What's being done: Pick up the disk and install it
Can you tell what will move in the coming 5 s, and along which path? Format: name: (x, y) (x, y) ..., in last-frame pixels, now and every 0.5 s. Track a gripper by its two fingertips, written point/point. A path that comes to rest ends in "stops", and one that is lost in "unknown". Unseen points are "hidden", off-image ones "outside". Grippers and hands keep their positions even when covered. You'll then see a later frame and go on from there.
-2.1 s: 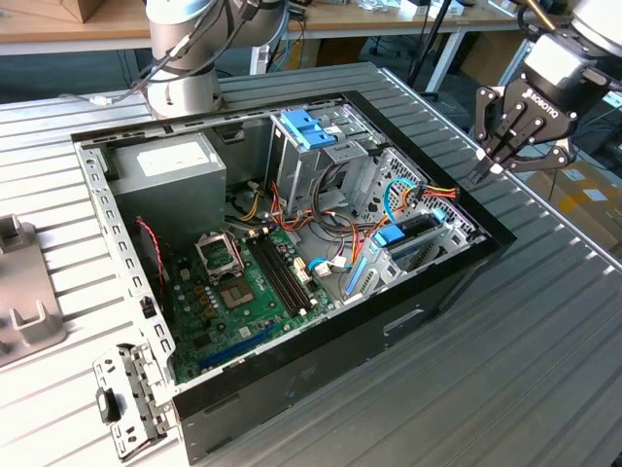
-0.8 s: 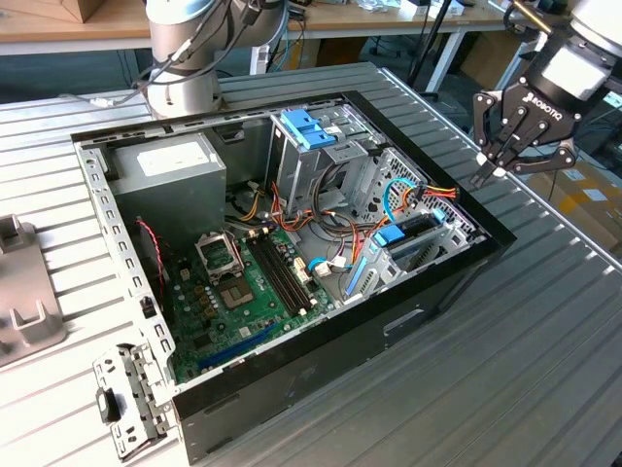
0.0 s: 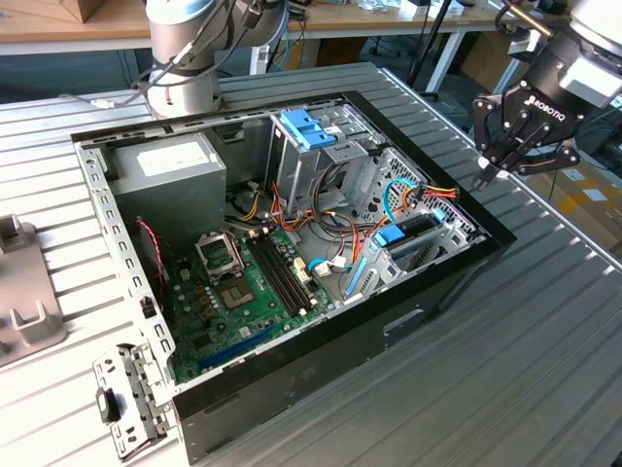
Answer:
gripper: (480, 182)/(480, 182) (481, 183)/(481, 184) (481, 182)/(481, 183) (480, 178)/(480, 179) (479, 174)/(479, 175) (478, 174)/(479, 174) (470, 169)/(486, 178) (469, 169)/(487, 179) (466, 170)/(485, 180) (464, 174)/(483, 183) (461, 178)/(480, 187)

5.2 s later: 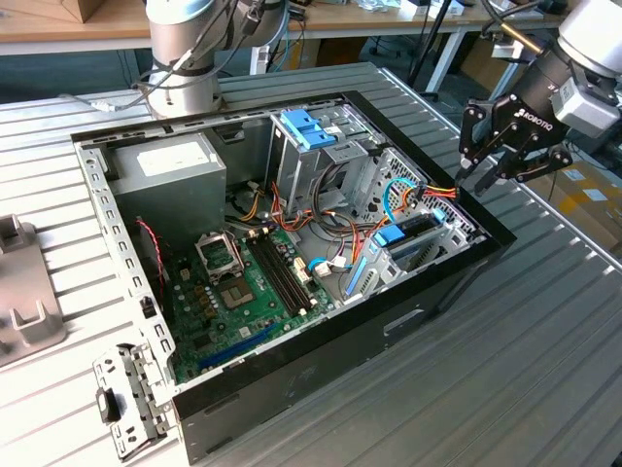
gripper: (461, 179)/(479, 188) (460, 182)/(478, 191) (458, 185)/(477, 193) (457, 187)/(474, 195) (454, 188)/(472, 196) (452, 189)/(470, 197) (452, 189)/(470, 197) (457, 192)/(464, 195) (457, 192)/(464, 195) (458, 189)/(465, 192) (457, 184)/(464, 187)

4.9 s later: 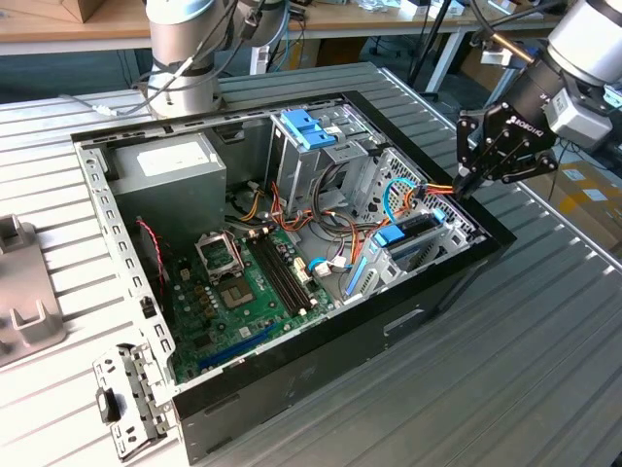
black SATA power connector: (457, 192) (451, 194) (446, 196) (441, 198) (436, 200) (432, 202) (428, 204) stops
gripper: (458, 185)/(465, 188) (453, 184)/(457, 186) (449, 185)/(453, 187) (445, 190)/(449, 192) (439, 195)/(443, 198) (437, 199)/(441, 201) (435, 200)/(440, 202) (429, 203)/(434, 205) stops

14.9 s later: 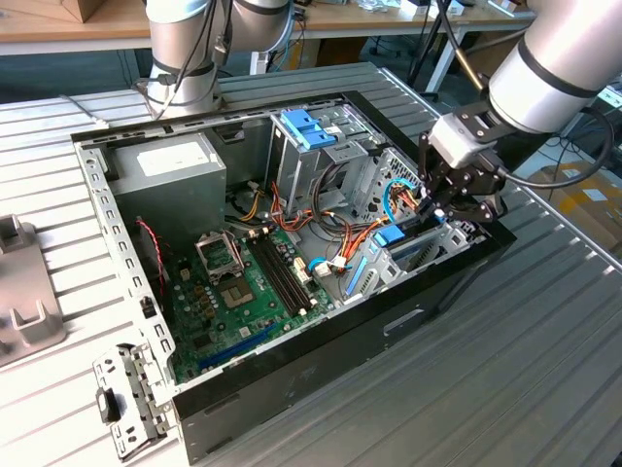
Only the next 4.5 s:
gripper: (425, 211)/(428, 215) (424, 212)/(427, 216) (423, 212)/(427, 216) (423, 212)/(426, 216) (421, 209)/(429, 220) (421, 207)/(430, 220) (424, 202)/(434, 214) (425, 202)/(433, 212) (432, 206)/(432, 206) (437, 203)/(437, 203)

